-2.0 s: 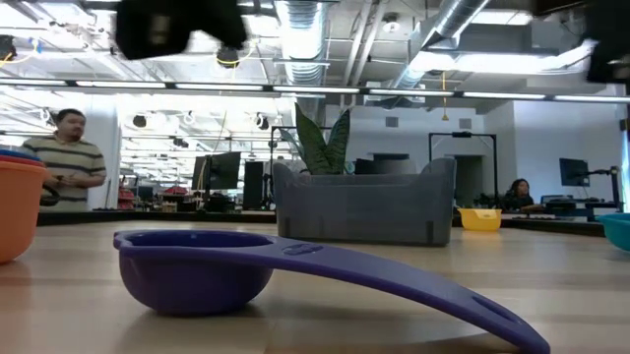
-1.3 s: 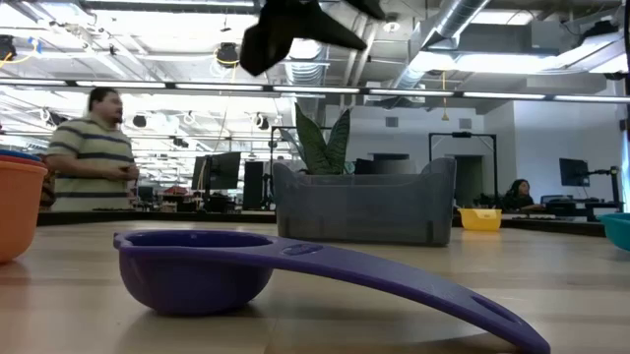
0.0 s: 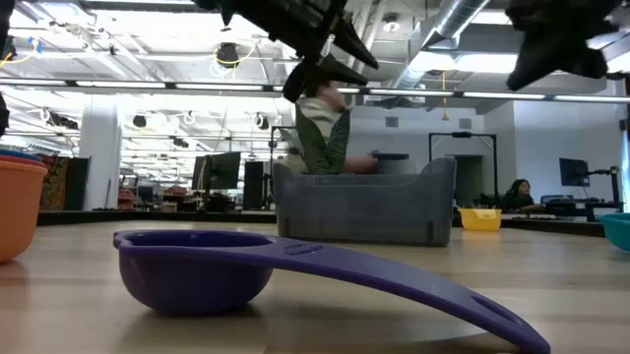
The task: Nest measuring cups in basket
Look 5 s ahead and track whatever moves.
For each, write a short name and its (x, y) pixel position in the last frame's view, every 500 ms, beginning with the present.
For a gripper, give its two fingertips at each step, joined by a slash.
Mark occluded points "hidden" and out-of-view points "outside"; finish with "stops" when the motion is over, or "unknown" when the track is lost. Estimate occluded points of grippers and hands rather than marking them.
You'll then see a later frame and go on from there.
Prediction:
yellow measuring cup: (480, 219) (480, 219) (480, 219) (480, 219) (480, 219) (480, 219) (480, 219) (480, 219) (478, 213) (463, 180) (449, 141)
robot's left gripper: (367, 79)/(376, 66) (363, 93)/(367, 82) (417, 118)/(422, 109) (443, 140)/(450, 132) (439, 147)/(447, 141) (428, 151)/(436, 144) (407, 134)/(415, 127) (390, 96)/(398, 89) (381, 104)/(388, 98) (375, 98)/(381, 92) (382, 91)/(389, 84)
robot's right gripper: (508, 86)/(511, 90) (465, 110)/(480, 118) (476, 124)/(500, 133) (506, 142)/(527, 145) (503, 153)/(524, 155) (497, 169)/(513, 170) (479, 190)/(503, 190) (478, 206)/(500, 207) (492, 215)/(497, 215) (484, 192)/(484, 192) (459, 133)/(459, 133)

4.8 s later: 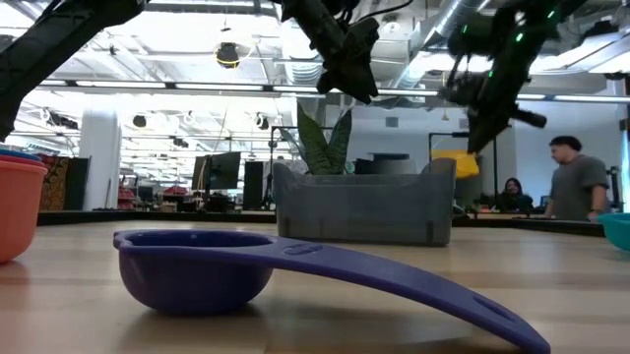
yellow measuring cup: (456, 163) (441, 119) (433, 91) (431, 84) (428, 94) (417, 105) (408, 111) (402, 115) (380, 104) (307, 23) (172, 12)
robot's left gripper: (372, 99)/(377, 93) (404, 73)/(412, 65) (409, 64)/(419, 58) (410, 65)/(420, 57) (413, 62)/(413, 62) (408, 70)/(408, 70) (405, 72)/(405, 72) (396, 79)/(396, 79) (379, 69)/(379, 69) outside outside
robot's right gripper: (466, 154)/(466, 155) (450, 113)/(450, 113) (440, 82)/(440, 82) (439, 78)/(439, 78) (438, 70)/(438, 70) (428, 43)/(428, 43) (428, 43)/(428, 43) (427, 42)/(428, 43) (423, 32)/(425, 38) (427, 41)/(429, 47) (429, 41)/(431, 48)

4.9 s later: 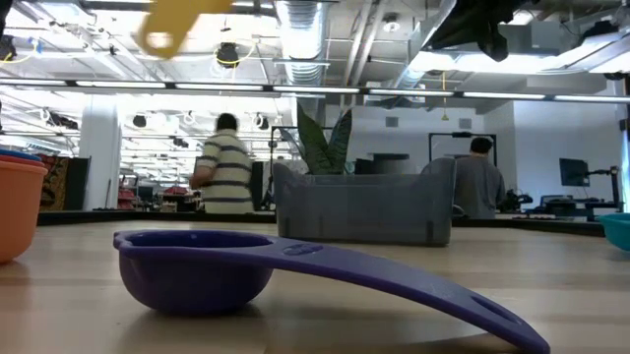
yellow measuring cup: (180, 10) (116, 22) (52, 35) (24, 79) (5, 132) (6, 146) (8, 159) stops
robot's left gripper: outside outside outside outside outside outside (114, 51)/(114, 22) (126, 67)/(127, 41) (130, 63)/(130, 36) (138, 68)/(138, 43) (132, 61)/(130, 33)
robot's right gripper: (428, 41)/(431, 48) (425, 33)/(428, 41) (410, 37)/(414, 46) (398, 42)/(402, 51) (394, 39)/(399, 49) (438, 77)/(455, 96) (605, 159)/outside outside outside outside outside

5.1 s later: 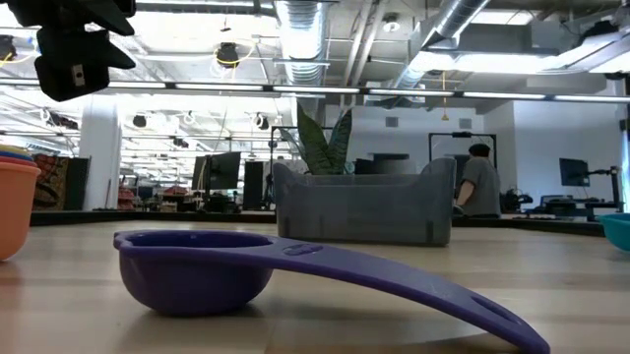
green measuring cup: hidden (499, 84) (371, 84) (335, 32) (316, 45) (294, 57) (243, 36) (99, 43) (16, 99) (11, 141) (9, 148)
robot's left gripper: (133, 57)/(130, 29) (226, 38)/(226, 7) (322, 46)/(329, 9) (324, 39)/(327, 4) (309, 73)/(312, 54) (305, 76)/(305, 75) (262, 65)/(262, 64) (124, 29)/(124, 29) outside outside outside
robot's right gripper: outside (554, 102)/(556, 104) (404, 108)/(405, 109) (351, 49)/(352, 51) (337, 53)/(338, 55) (334, 44)/(335, 46) (359, 40)/(367, 51) (362, 28)/(375, 45) (359, 31)/(371, 48) (361, 18)/(376, 41) (363, 10)/(380, 35)

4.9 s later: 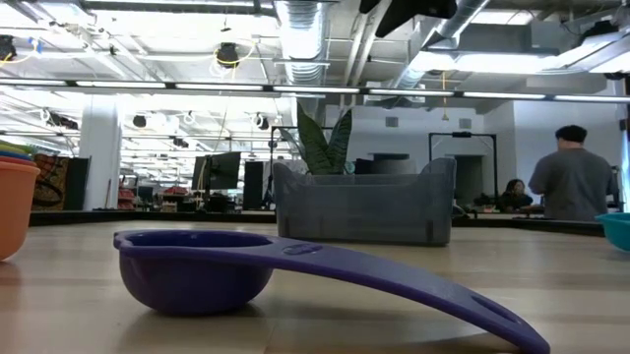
yellow measuring cup: (8, 159) (11, 159) (13, 159) (20, 160) (28, 161) stops
teal measuring cup: (618, 230) (618, 230) (618, 230) (618, 230) (618, 230) (618, 230) (618, 230) (576, 169) (386, 88) (165, 43) (41, 40)
orange measuring cup: (14, 209) (16, 210) (19, 210) (24, 212) (30, 213) stops
robot's left gripper: outside outside outside outside outside (141, 25)/outside (156, 36)/(166, 13) (149, 42)/(157, 21) (84, 57)/(89, 45) (73, 63)/(77, 55) (77, 60)/(81, 51)
robot's right gripper: (362, 12)/(379, 37) outside/(388, 15) outside/(389, 7) (408, 0)/(425, 23) (594, 156)/(616, 160) outside outside (626, 197)/(628, 198) (390, 106)/(390, 107) (153, 51)/(154, 52) (40, 43)/(41, 44)

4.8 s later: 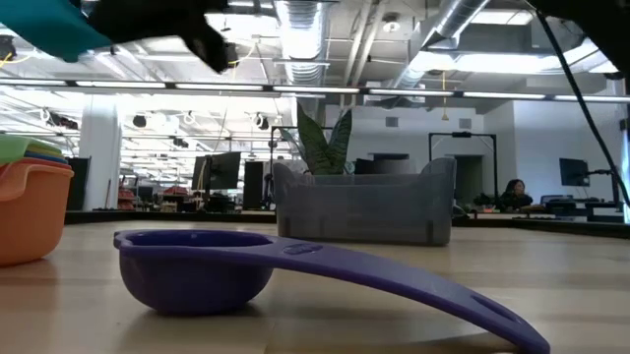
teal measuring cup: (51, 27) (27, 61) (31, 79) (32, 77) (40, 102) (54, 153) (54, 153) (54, 153) (54, 153) (51, 150) (44, 148)
robot's right gripper: (76, 38)/(76, 39) (38, 57)/(39, 58) (52, 83)/(55, 86) (54, 82)/(59, 88) (40, 68)/(49, 79) (14, 95)/(47, 125) (101, 77)/(131, 108) (133, 142)/(148, 153) (133, 185)/(144, 190) (136, 185)/(147, 195) (87, 156)/(100, 170)

